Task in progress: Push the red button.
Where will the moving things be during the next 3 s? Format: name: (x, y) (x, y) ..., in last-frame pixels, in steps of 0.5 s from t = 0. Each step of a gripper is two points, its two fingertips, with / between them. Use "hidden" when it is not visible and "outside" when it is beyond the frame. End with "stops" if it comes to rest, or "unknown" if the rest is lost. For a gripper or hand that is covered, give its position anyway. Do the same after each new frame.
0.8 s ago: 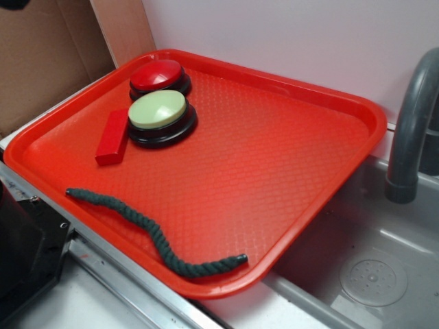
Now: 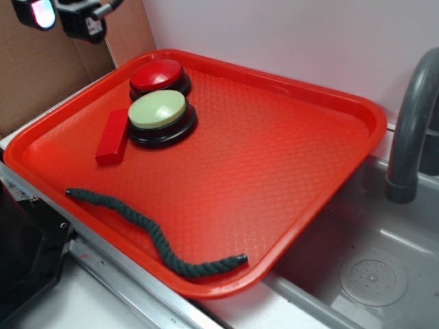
robot's right gripper: (57, 32)/(96, 42) (131, 51)/(166, 61) (137, 68)/(171, 77) (114, 55)/(148, 68) (98, 26)/(134, 38) (92, 26)/(129, 36) (78, 14)/(117, 23)

